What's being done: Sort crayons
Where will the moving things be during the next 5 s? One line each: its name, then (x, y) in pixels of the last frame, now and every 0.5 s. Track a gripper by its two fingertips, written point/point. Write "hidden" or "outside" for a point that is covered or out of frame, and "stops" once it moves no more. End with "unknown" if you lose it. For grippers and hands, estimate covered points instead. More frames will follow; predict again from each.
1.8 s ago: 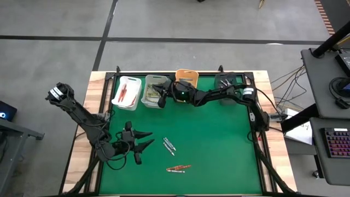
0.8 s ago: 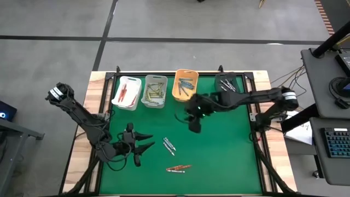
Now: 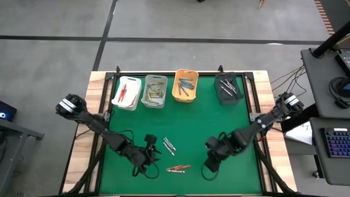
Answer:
pale purple crayon: (168, 149) (168, 149) (168, 149) (169, 149) (169, 150) (167, 152) (167, 163) (164, 166) (164, 155) (164, 152) (174, 135)
robot's left gripper: (161, 154)/(160, 159) (166, 152)/(164, 157) (167, 149)/(165, 153) (166, 146)/(164, 150) (165, 148)/(164, 151) (163, 151)/(163, 151) (165, 161)/(165, 161) (164, 166)/(164, 166) (164, 155)/(164, 155) (164, 153)/(164, 153) (163, 147)/(164, 152)
robot's right gripper: (212, 161)/(215, 158) (221, 173)/(224, 170) (214, 179)/(216, 176) (212, 180)/(215, 178) (212, 180)/(215, 178) (210, 180)/(212, 177) (192, 165)/(193, 161) (177, 165)/(177, 161) (169, 160)/(169, 153) (165, 153)/(165, 147) (166, 151)/(166, 151)

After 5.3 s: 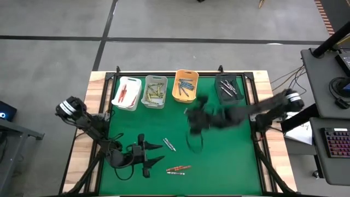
pale purple crayon: (187, 111) (205, 99) (224, 86) stops
robot's left gripper: (163, 146)/(164, 155) (163, 147)/(165, 156) (163, 147)/(165, 156) (164, 144)/(166, 153) (167, 144)/(169, 152) (167, 147)/(167, 155) (164, 145)/(162, 152) (166, 142)/(163, 149) (167, 141)/(164, 147) (167, 142)/(164, 148) (164, 144)/(162, 149)
robot's right gripper: (184, 111)/(184, 111) (224, 72)/(224, 72) (223, 77)/(226, 75) (221, 81)/(224, 78) (208, 117)/(209, 114) (210, 151)/(211, 148) (203, 173)/(205, 169) (189, 188)/(190, 183) (186, 187)/(187, 183) stops

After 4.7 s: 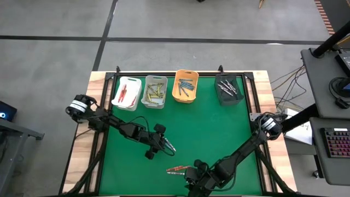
blue crayon: (168, 144) (167, 146) (165, 148) (165, 151) (165, 154) (165, 153) (165, 146) (165, 138) (170, 117) (180, 88) (182, 83)
robot's left gripper: (166, 143)/(164, 149) (163, 146)/(162, 149) (162, 150)/(162, 150) (167, 151)/(167, 151) (168, 153)/(168, 153) (166, 155)/(166, 155) (164, 140)/(164, 140) (164, 135)/(164, 135) (163, 131)/(165, 136) (154, 120)/(156, 125) (147, 115)/(150, 120)
robot's right gripper: (186, 186)/(187, 181) (186, 186)/(187, 181) (186, 187)/(186, 181) (186, 182)/(185, 177) (193, 160)/(192, 156) (176, 150)/(176, 144) (171, 141)/(170, 136) (166, 137)/(165, 133) (166, 127)/(166, 127) (180, 81)/(180, 81) (183, 75)/(184, 73)

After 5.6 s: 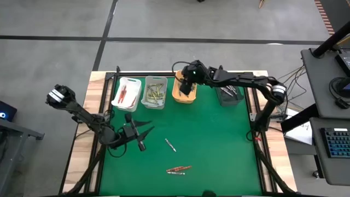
pale purple crayon: (171, 145) (171, 145) (171, 145) (171, 145) (171, 145) (171, 146) (171, 142) (167, 134) (165, 130) (168, 131) (170, 130)
robot's left gripper: (152, 121)/(154, 125) (165, 133)/(166, 137) (170, 141)/(170, 145) (171, 142)/(169, 146) (170, 142)/(169, 147) (172, 143)/(170, 148) (171, 143)/(171, 143) (168, 135)/(168, 135) (167, 130)/(167, 130) (170, 130)/(170, 130) (169, 130)/(170, 134)
robot's right gripper: (181, 79)/(183, 74) (182, 114)/(183, 110) (193, 141)/(193, 135) (194, 144)/(194, 139) (194, 145)/(194, 139) (195, 145)/(195, 139) (192, 147)/(191, 142) (178, 141)/(178, 136) (168, 136)/(168, 131) (165, 137)/(164, 132) (164, 133)/(164, 132)

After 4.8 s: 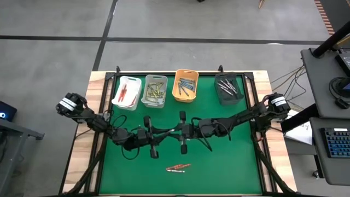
pale purple crayon: (170, 131) (180, 114) (205, 88) (221, 84) stops
red crayon: (174, 167) (174, 167) (174, 167) (174, 167) (174, 167) (174, 167) (174, 167) (174, 167) (174, 167) (174, 167) (170, 160)
robot's left gripper: (170, 130)/(170, 131) (161, 123)/(164, 130) (151, 123)/(155, 131) (149, 122)/(154, 129) (152, 125)/(156, 132) (161, 146)/(161, 154) (162, 156)/(162, 164) (170, 168)/(170, 176) (171, 168)/(171, 176) (171, 168)/(171, 176) (168, 166)/(168, 174)
robot's right gripper: (164, 133)/(164, 132) (176, 114)/(176, 114) (224, 85)/(224, 85) (228, 84)/(232, 82) (219, 89)/(223, 86) (198, 136)/(199, 132) (188, 176)/(188, 170) (186, 166)/(186, 162) stops

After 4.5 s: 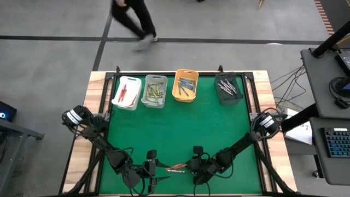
red crayon: (182, 166) (180, 160) (178, 155) (177, 148) (173, 138) (166, 134) (161, 134) (155, 125) (134, 99) (129, 88) hidden
red crayon: (174, 167) (170, 160) (165, 153) (161, 148) stops
robot's left gripper: (171, 168)/(171, 176) (168, 166)/(168, 174) (158, 151)/(160, 159) (160, 149)/(162, 156) (164, 132)/(164, 141) (158, 127)/(159, 135) (163, 129)/(164, 136) (162, 127)/(162, 127) (138, 93)/(138, 93) (135, 75)/(135, 75) (122, 80)/(122, 80)
robot's right gripper: (187, 165)/(187, 162) (186, 165)/(186, 164) (180, 158)/(180, 158) (180, 150)/(180, 149) (175, 139)/(175, 139) (169, 134)/(169, 133) (164, 134)/(164, 134) (163, 130)/(163, 127) (164, 116)/(165, 113) stops

